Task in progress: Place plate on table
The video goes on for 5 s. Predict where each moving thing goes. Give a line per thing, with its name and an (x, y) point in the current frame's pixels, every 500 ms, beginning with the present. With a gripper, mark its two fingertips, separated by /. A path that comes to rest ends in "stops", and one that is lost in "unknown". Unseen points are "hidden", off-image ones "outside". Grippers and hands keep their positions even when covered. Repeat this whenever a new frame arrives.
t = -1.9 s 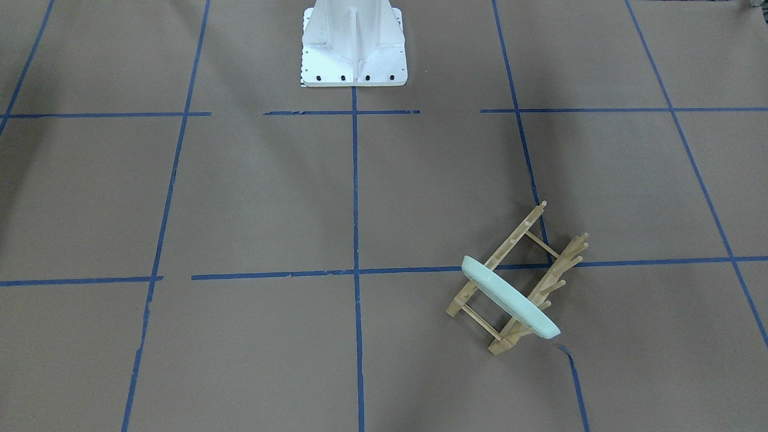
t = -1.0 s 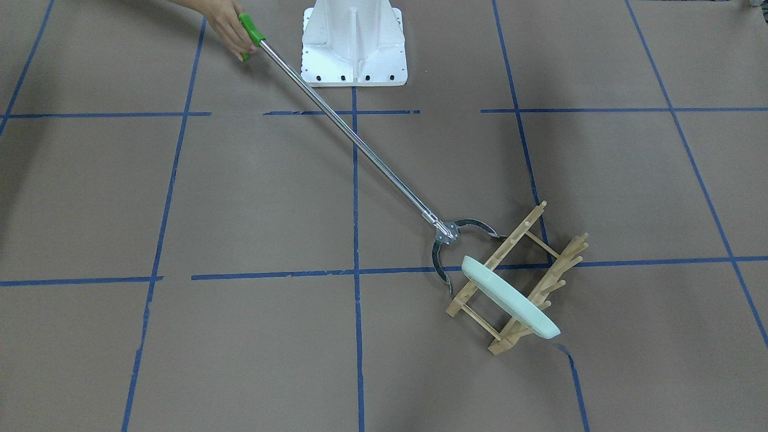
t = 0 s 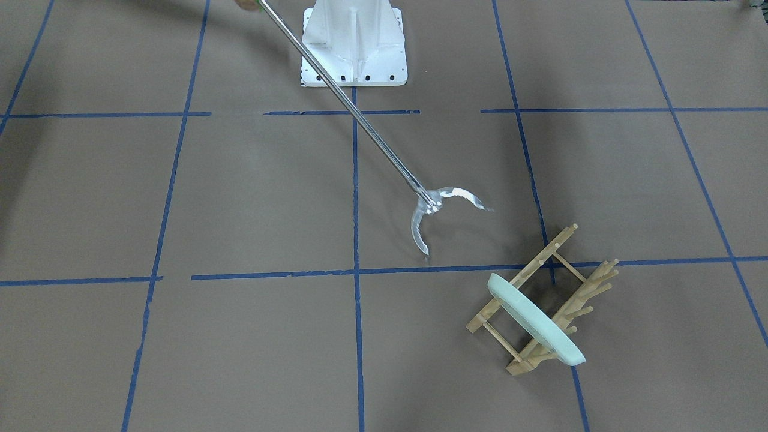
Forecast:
pale green plate: (536, 319) (536, 319) (536, 319) (536, 319) (536, 319) (536, 319) (536, 319) (537, 314) (542, 284) (546, 255) (534, 228)
robot's left gripper: outside outside outside (679, 217)/(655, 223) (582, 265)/(570, 265) (551, 297)/(541, 296) (534, 300)/(524, 301) (526, 300)/(526, 300) (533, 270)/(533, 269) (552, 225)/(551, 224) (488, 189)/(487, 189)

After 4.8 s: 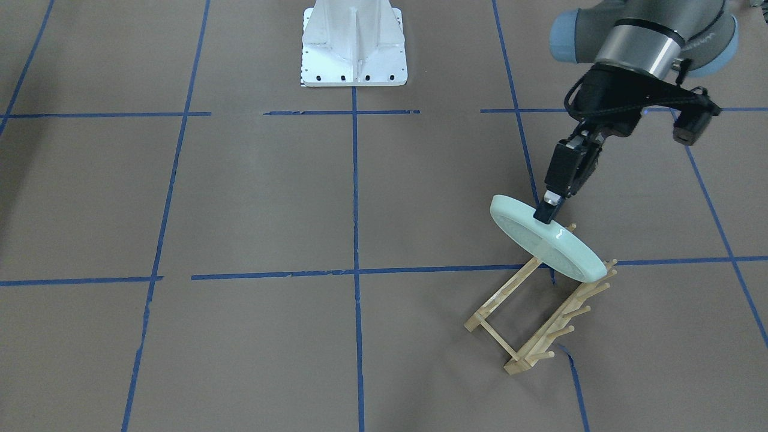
pale green plate: (548, 239) (518, 215) (487, 192) (460, 175) (445, 173) stops
robot's left gripper: (515, 201)/(515, 202) (469, 180)/(468, 181) (439, 185)/(438, 185) (419, 182)/(418, 182) (422, 166)/(404, 174) (515, 185)/(465, 194) (705, 233)/(646, 230) outside outside outside outside

